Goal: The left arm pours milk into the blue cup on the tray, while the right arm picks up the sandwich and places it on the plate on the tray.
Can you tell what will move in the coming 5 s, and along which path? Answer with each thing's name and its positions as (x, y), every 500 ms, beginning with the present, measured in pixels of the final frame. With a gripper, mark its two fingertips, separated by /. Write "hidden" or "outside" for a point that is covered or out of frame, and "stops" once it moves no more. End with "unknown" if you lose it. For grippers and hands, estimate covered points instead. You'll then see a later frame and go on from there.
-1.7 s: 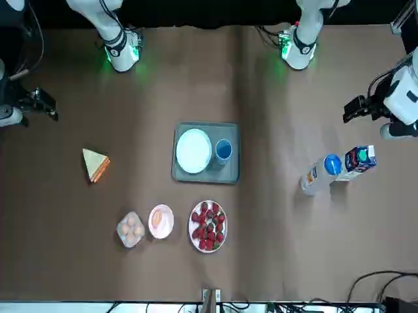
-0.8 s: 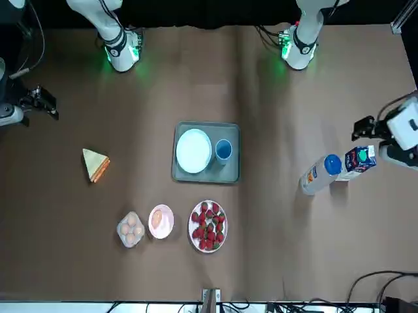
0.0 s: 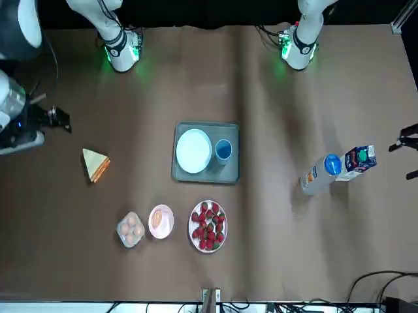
triangular sandwich: (95, 164) (95, 164) (95, 164) (95, 164) (95, 164) (97, 163) (99, 161) (101, 159) (106, 154) (138, 147) (173, 149)
left gripper: (71, 132)/(69, 121) (78, 163)/(77, 157) (87, 168)/(83, 163) (96, 171)/(90, 166) (100, 169)/(95, 164) (102, 166)/(97, 162) (102, 164)/(99, 160) (102, 163)/(100, 159) (106, 159)/(104, 155) (140, 153)/(138, 150) (177, 154)/(174, 150)
right gripper: (389, 150)/(406, 177) (398, 152)/(414, 182) (390, 147)/(401, 175) (380, 140)/(387, 167) (368, 142)/(373, 168) (362, 145)/(367, 172) (360, 147)/(365, 173) (360, 148)/(364, 174) (358, 148)/(362, 174) stops

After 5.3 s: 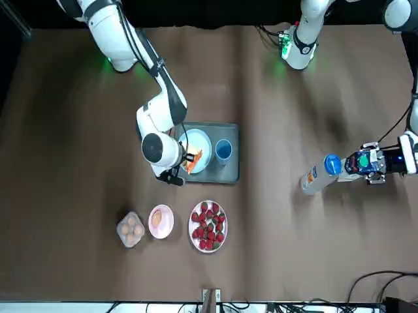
blue and white milk carton: (357, 165) (370, 148) (359, 128) (318, 120) (283, 123) (261, 142) (255, 150) (246, 151) (246, 152) (249, 153) (252, 153)
left gripper: (194, 158)/(191, 155) (198, 157)/(194, 153) (186, 156)/(182, 152) (152, 157)/(149, 151) (109, 149)/(106, 141) (70, 125)/(66, 113) (63, 112)/(60, 99) (66, 115)/(63, 101) (65, 113)/(63, 100) (62, 112)/(60, 99) (57, 113)/(56, 99)
right gripper: (357, 151)/(361, 177) (370, 133)/(375, 162) (359, 112)/(365, 144) (317, 105)/(324, 135) (276, 108)/(284, 136) (246, 129)/(255, 155) (236, 136)/(246, 162) (225, 138)/(237, 163) (224, 138)/(237, 163) (225, 138)/(239, 164) (229, 139)/(242, 166)

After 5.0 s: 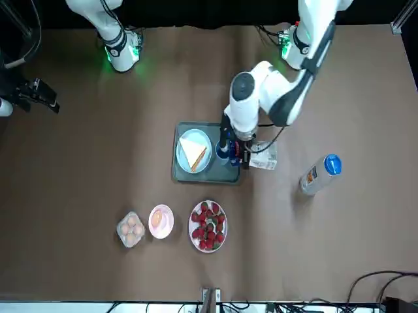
blue and white milk carton: (252, 153) (284, 140) (329, 124) (356, 117) (377, 113) (377, 122) (365, 133) (359, 141) (355, 148) (353, 152) (354, 153)
left gripper: (57, 113)/(56, 99) (58, 113)/(56, 99) (60, 113)/(58, 100) (61, 113)/(58, 100) (61, 113)/(59, 100) (63, 112)/(61, 99) (64, 111)/(63, 98) stops
right gripper: (229, 139)/(242, 166) (274, 123)/(278, 154) (331, 108)/(330, 140) (362, 99)/(358, 133) (382, 96)/(378, 130) (384, 107)/(380, 137) (371, 121)/(370, 147) (365, 129)/(365, 154) (361, 135)/(361, 160) (361, 139)/(362, 164) (369, 138)/(371, 164)

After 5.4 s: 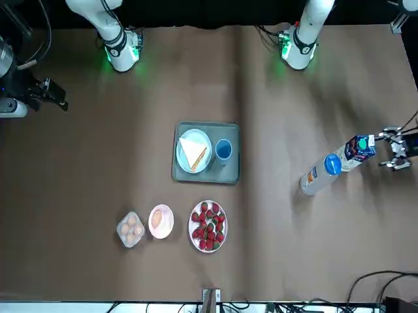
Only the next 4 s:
right gripper: (375, 138)/(379, 164) (403, 123)/(411, 155) (361, 136)/(361, 172) (325, 145)/(335, 178) (311, 144)/(321, 167) (316, 134)/(317, 147) (319, 124)/(321, 137) (330, 122)/(332, 135) (332, 117)/(334, 129)

